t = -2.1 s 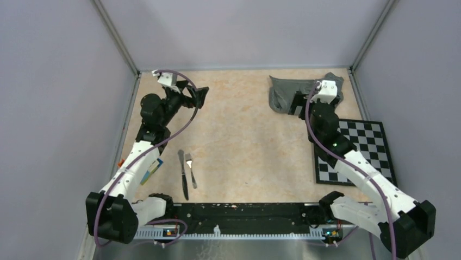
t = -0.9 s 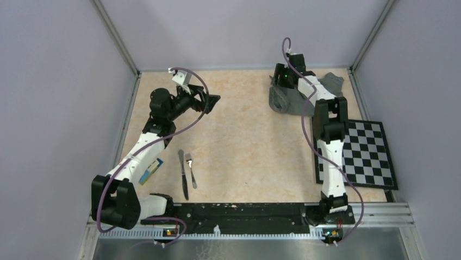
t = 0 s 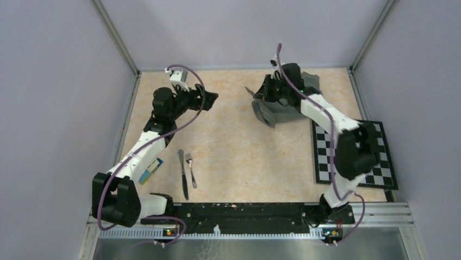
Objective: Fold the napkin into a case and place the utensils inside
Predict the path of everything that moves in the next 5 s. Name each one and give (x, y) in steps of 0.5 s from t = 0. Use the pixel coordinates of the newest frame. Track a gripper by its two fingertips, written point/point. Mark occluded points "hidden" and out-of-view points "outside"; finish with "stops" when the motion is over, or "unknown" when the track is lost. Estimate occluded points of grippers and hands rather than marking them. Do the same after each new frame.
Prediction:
grey cloth napkin: (285, 101) (270, 120) (272, 125) (274, 126) (255, 125) (238, 129) (238, 140) (237, 145) (237, 144) stops
robot's left gripper: (201, 93)/(217, 95) (221, 159)/(232, 155) (239, 156)/(250, 147) (259, 140)/(260, 138) (234, 99)/(234, 99) (201, 100)/(201, 100) (213, 91)/(213, 91) (201, 99)/(217, 94) (211, 126)/(224, 120) (230, 114)/(239, 104) (223, 98)/(234, 88)
robot's right gripper: (255, 97)/(255, 97) (285, 129)/(285, 129) (296, 137)/(296, 137) (297, 133)/(297, 133) (305, 112)/(305, 112) (322, 95)/(322, 95) (310, 76)/(310, 76) (280, 91)/(293, 92) (255, 136)/(263, 137) (261, 145)/(268, 146) (265, 140)/(270, 142)

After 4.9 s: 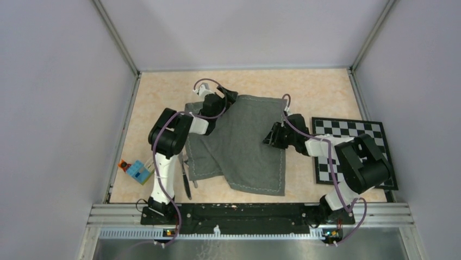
grey cloth napkin: (238, 142) (241, 139) (241, 139) (241, 139) (241, 138) (241, 138) (245, 137) (250, 136) stops
robot's left gripper: (226, 102)/(235, 92) (204, 53)/(221, 48) (193, 109)/(208, 101) (191, 108)/(203, 97) (198, 94)/(203, 84) (184, 79)/(193, 68) (212, 132)/(226, 128) (214, 162)/(229, 159) (215, 169)/(231, 165) (199, 163)/(215, 155) (203, 164)/(218, 155)
robot's right gripper: (264, 142)/(269, 143) (271, 139)/(276, 141) (274, 142)/(283, 144) (274, 146)/(283, 147) (273, 146)/(282, 147) (275, 145)/(285, 147) (282, 134)/(291, 138) (273, 139)/(285, 140) (283, 147)/(299, 152) (294, 155)/(308, 162) (307, 169)/(318, 176)

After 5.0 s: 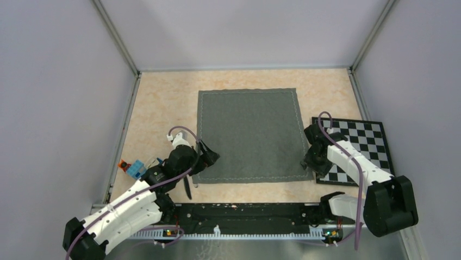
grey cloth napkin: (251, 136) (251, 136) (251, 136) (251, 136) (251, 136) (252, 135) (252, 135) (252, 135) (252, 135) (250, 138) (243, 145)
robot's left gripper: (203, 164)/(218, 155) (209, 163)/(225, 155) (210, 162)/(225, 154) (204, 162)/(220, 153) (198, 178)/(211, 168) (201, 183)/(212, 173) (199, 185)/(207, 177) (199, 185)/(208, 178) (199, 186)/(208, 180) (206, 180)/(206, 180) (189, 131)/(189, 131)
robot's right gripper: (307, 169)/(318, 176) (305, 170)/(313, 176) (305, 173)/(312, 178) (307, 175)/(307, 175) (305, 164)/(305, 164) (311, 159)/(311, 159) (312, 159)/(312, 159) (311, 159)/(311, 159) (311, 158)/(311, 158) (305, 157)/(305, 157) (310, 134)/(310, 134)

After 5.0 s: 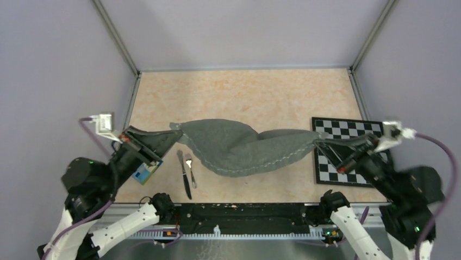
grey cloth napkin: (243, 146) (245, 141) (245, 135) (248, 128) (252, 122) (254, 121) (254, 128) stops
robot's left gripper: (183, 129)/(183, 129) (211, 88)/(211, 88) (200, 91)/(200, 91) (205, 90)/(205, 90) (207, 91)/(207, 91) (206, 118)/(206, 118) (208, 142)/(208, 142) (206, 142)/(206, 142) (207, 149)/(207, 149) (207, 151)/(207, 151) (207, 153)/(207, 153)
robot's right gripper: (316, 136)/(316, 136) (319, 90)/(319, 90) (294, 90)/(294, 91) (291, 82)/(291, 82) (294, 73)/(294, 73) (297, 105)/(297, 105) (302, 130)/(302, 130) (306, 129)/(306, 129) (305, 136)/(305, 136) stops

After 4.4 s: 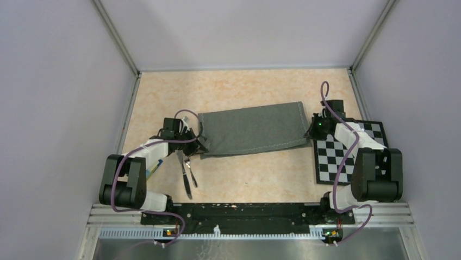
grey cloth napkin: (254, 129) (254, 129) (254, 129) (254, 129) (254, 129) (253, 121) (252, 113) (253, 124) stops
robot's left gripper: (207, 151)/(207, 151) (207, 153)/(207, 153) (207, 153)/(207, 153) (207, 141)/(207, 141) (206, 149)/(206, 149) (204, 74)/(204, 74) (203, 83)/(203, 83) (205, 137)/(205, 137) (205, 144)/(205, 144) (204, 102)/(204, 102) (202, 83)/(202, 83)
robot's right gripper: (306, 136)/(306, 136) (305, 138)/(305, 138) (305, 139)/(305, 139) (306, 139)/(306, 139) (303, 138)/(303, 138) (304, 70)/(304, 70) (295, 85)/(295, 85) (301, 116)/(301, 116) (302, 131)/(302, 131) (299, 90)/(299, 90) (294, 83)/(294, 83)

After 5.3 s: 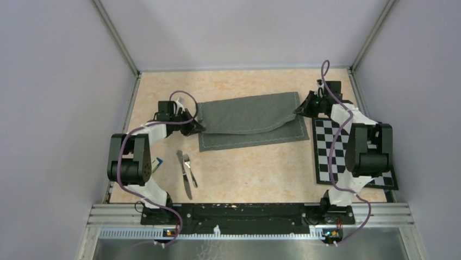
robot's left gripper: (205, 129)/(205, 129) (206, 139)/(206, 139) (208, 143)/(208, 143) (207, 145)/(207, 145) (207, 147)/(207, 147) (207, 148)/(207, 148) (207, 142)/(207, 142) (205, 151)/(205, 151) (201, 150)/(206, 147) (199, 145)/(209, 139) (196, 129)/(209, 123)
robot's right gripper: (295, 112)/(295, 112) (300, 125)/(300, 125) (302, 126)/(302, 126) (303, 126)/(303, 126) (303, 132)/(303, 132) (304, 133)/(304, 133) (303, 134)/(304, 134) (303, 134)/(303, 134) (302, 132)/(305, 134) (290, 120)/(297, 122) (287, 128)/(294, 130)

